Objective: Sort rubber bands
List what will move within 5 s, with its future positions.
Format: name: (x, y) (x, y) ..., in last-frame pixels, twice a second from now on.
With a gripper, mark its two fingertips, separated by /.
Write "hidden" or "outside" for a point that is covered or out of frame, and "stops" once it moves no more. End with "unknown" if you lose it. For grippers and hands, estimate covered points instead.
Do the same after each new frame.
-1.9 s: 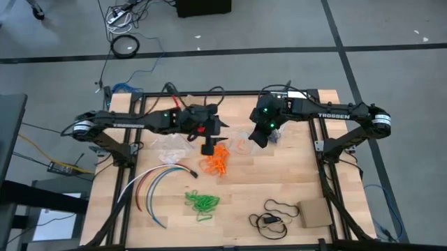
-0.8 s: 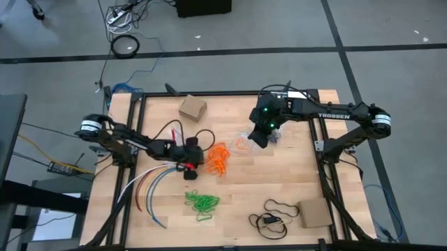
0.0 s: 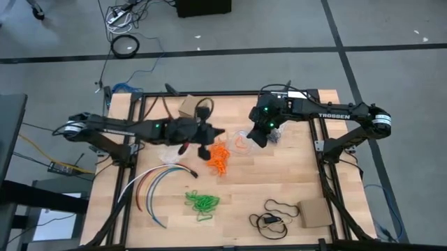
orange rubber band: (223, 138) (238, 141) (242, 140) (243, 138) (246, 138) (246, 138) (246, 138) (246, 137) (245, 137) (244, 136) (242, 138)
orange rubber band: (212, 159) (212, 159) hidden hidden (212, 159) (212, 159) (212, 159) (213, 154) (213, 148) (230, 141) (236, 135)
robot's left gripper: (224, 131)/(224, 131) (241, 135)/(241, 135) (238, 132)/(237, 136) (229, 118)/(231, 129) (208, 143)/(208, 153) (201, 139)/(203, 149) (206, 155)/(206, 164) (206, 163)/(206, 163) (211, 151)/(211, 151) (233, 135)/(233, 135) (239, 126)/(239, 126)

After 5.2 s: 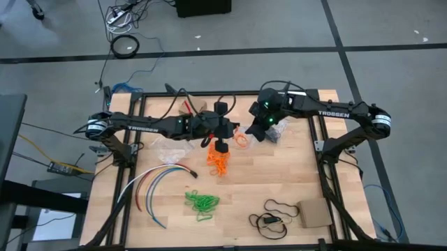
clear plastic zip bag: (241, 139) (241, 142) (243, 140) (245, 139) (249, 139) stops
orange rubber band: (241, 140) (239, 144) (242, 142) (245, 141) stops
orange rubber band: (237, 132) (238, 143) (241, 141) (244, 139) (248, 141) stops
robot's left gripper: (239, 125)/(239, 125) (242, 135)/(242, 137) (235, 130)/(234, 138) (226, 129)/(225, 138) (214, 137)/(212, 145) (217, 142)/(215, 148) (215, 146)/(214, 148) (220, 140)/(220, 140) (241, 142)/(241, 142) (247, 140)/(247, 140) (242, 128)/(242, 139)
robot's right gripper: (246, 134)/(246, 134) (242, 136)/(242, 136) (243, 135)/(243, 135) (249, 132)/(249, 132) (255, 135)/(255, 135) (255, 135)/(255, 135) (254, 134)/(254, 134) stops

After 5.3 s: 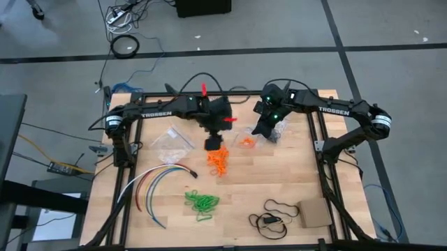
clear plastic zip bag: (248, 139) (247, 139) (247, 139) (246, 139) (245, 138) (243, 137) (240, 137) (239, 137) (244, 137) stops
orange rubber band: (217, 148) (217, 148) (217, 148) (217, 146) (224, 138) (238, 131) (237, 136) (237, 140) (243, 140) stops
robot's left gripper: (224, 131)/(223, 141) (208, 148)/(207, 154) (210, 147)/(210, 153) (211, 146)/(211, 146) (224, 129)/(224, 129) (238, 124)/(238, 124) (239, 131)/(239, 131) (235, 135)/(235, 143) (215, 123)/(214, 133) (212, 134)/(212, 141) (214, 139)/(214, 145)
robot's right gripper: (252, 134)/(252, 134) (252, 134)/(252, 134) (252, 134)/(252, 134) (252, 133)/(252, 133) (251, 133)/(251, 133) (248, 131)/(248, 131) (244, 134)/(244, 134) (241, 131)/(241, 131) (249, 131)/(249, 131) stops

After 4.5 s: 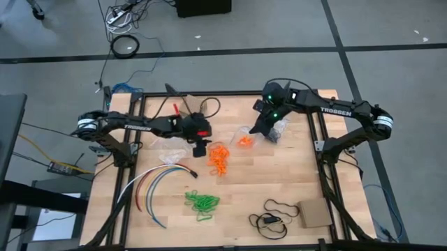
robot's left gripper: (212, 134)/(212, 141) (214, 139)/(214, 145) (214, 142)/(214, 143) (219, 130)/(219, 130) (234, 130)/(234, 130) (240, 133)/(240, 133) (244, 131)/(244, 139) (219, 139)/(218, 147) (217, 138)/(219, 145) (218, 145)/(220, 150) (218, 143)/(218, 143)

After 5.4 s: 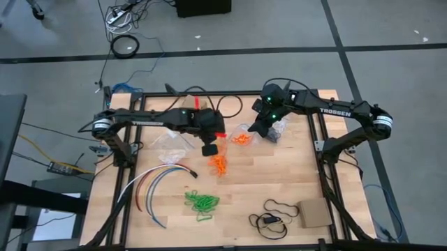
clear plastic zip bag: (242, 136) (242, 136) (240, 137) (241, 137) (242, 136) (241, 138) (245, 133) (248, 110) (249, 127) (247, 133) (245, 131)
orange rubber band: (241, 139) (242, 139) (239, 140) (240, 139) (241, 139) (240, 141) (244, 137) (247, 113) (248, 129) (245, 135) (243, 133)
orange rubber band: (242, 138) (242, 138) (240, 139) (241, 139) (242, 138) (241, 141) (245, 136) (248, 112) (249, 128) (245, 134) (243, 132)
orange rubber band: (240, 139) (241, 139) (238, 141) (240, 140) (240, 139) (239, 142) (244, 137) (246, 113) (248, 130) (244, 136) (242, 133)
orange rubber band: (221, 146) (227, 138) hidden hidden hidden (231, 140) (223, 139) stops
robot's left gripper: (217, 135)/(217, 135) (229, 129)/(229, 129) (233, 130)/(233, 130) (235, 132)/(235, 136) (233, 121)/(233, 131) (239, 130)/(238, 140) (210, 118)/(210, 126) (204, 134)/(205, 141) (204, 145)/(204, 151) (206, 159)/(206, 165) (207, 161)/(207, 167)
robot's right gripper: (248, 131)/(248, 131) (248, 131)/(248, 131) (244, 132)/(244, 132) (243, 131)/(243, 131) (245, 128)/(245, 128) (244, 132)/(244, 132) (248, 130)/(248, 130) (260, 105)/(260, 105) (259, 127)/(259, 127) (256, 132)/(256, 132) (253, 130)/(253, 130)

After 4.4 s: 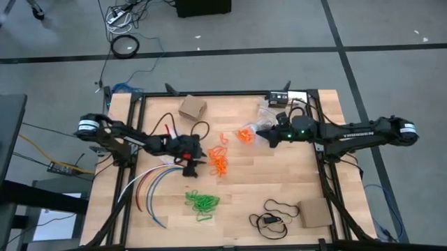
robot's left gripper: (207, 157)/(206, 163) (207, 162)/(207, 168) (208, 162)/(208, 168) (212, 164)/(212, 165) (212, 160)/(212, 160) (227, 140)/(227, 140) (240, 127)/(240, 127) (238, 135)/(237, 141) (220, 128)/(220, 138) (219, 131)/(221, 138) (221, 133)/(223, 138)

